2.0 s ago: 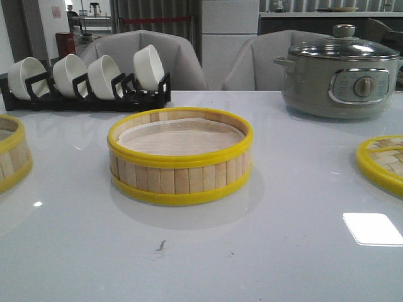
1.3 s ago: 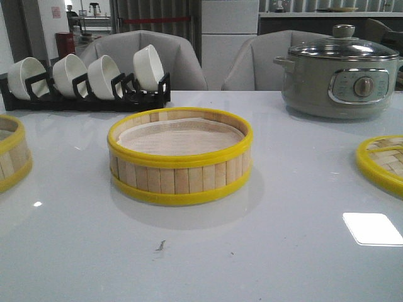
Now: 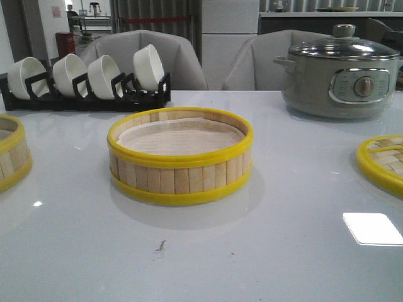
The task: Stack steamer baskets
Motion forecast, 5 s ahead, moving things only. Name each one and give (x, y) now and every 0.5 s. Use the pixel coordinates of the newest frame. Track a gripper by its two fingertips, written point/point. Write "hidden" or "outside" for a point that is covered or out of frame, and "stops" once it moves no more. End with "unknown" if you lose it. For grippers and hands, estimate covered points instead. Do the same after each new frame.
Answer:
bamboo steamer basket: (11, 153) (11, 153) (11, 153) (11, 153) (13, 152) (58, 119) (103, 86) (148, 56) (175, 90) (181, 106) (181, 108)
left gripper: outside outside outside outside (2, 115)/(20, 118) (70, 92)/(85, 95) (137, 69)/(150, 73) (204, 47)/(215, 52) (230, 91)/(241, 96) (233, 116)/(244, 122) (234, 114)/(245, 119)

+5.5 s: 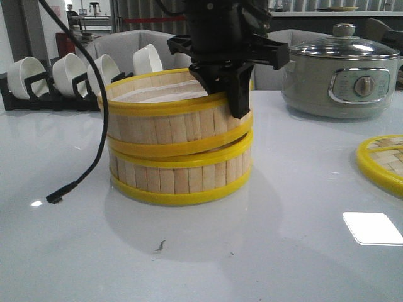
left gripper: (229, 112)/(241, 117) (229, 111)/(241, 116) (230, 110)/(242, 116) (229, 109)/(245, 115) (228, 107)/(248, 114) (227, 104)/(250, 112) (217, 80)/(239, 87) (183, 22)/(198, 25) outside outside outside

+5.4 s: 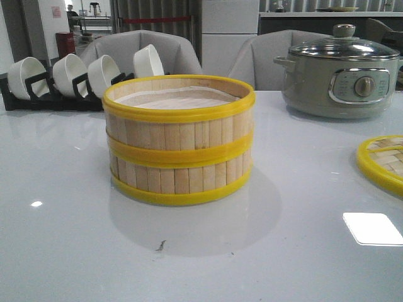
woven steamer lid with yellow rim: (388, 164) (388, 164) (388, 164) (388, 164) (388, 164) (388, 164) (388, 164) (388, 164) (388, 164) (364, 137) (325, 92)
right gripper: outside outside outside outside outside outside outside (402, 108)/(402, 108) (401, 108)/(402, 108) (372, 87)/(379, 86) (325, 51)/(338, 50)

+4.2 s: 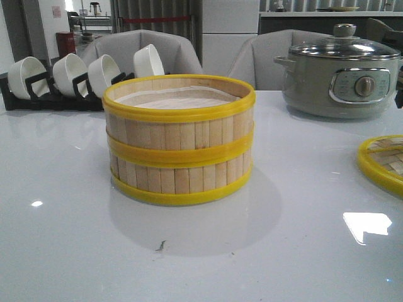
woven steamer lid with yellow rim: (388, 164) (348, 118) (308, 73) (244, 50) (187, 74) (178, 85) stops
right gripper: (400, 108)/(402, 108) (353, 72)/(362, 71) (306, 36)/(321, 35) (236, 20)/(255, 18) (178, 46)/(196, 43) (167, 59)/(186, 56) (165, 61)/(187, 58) (161, 59)/(191, 54) outside outside outside

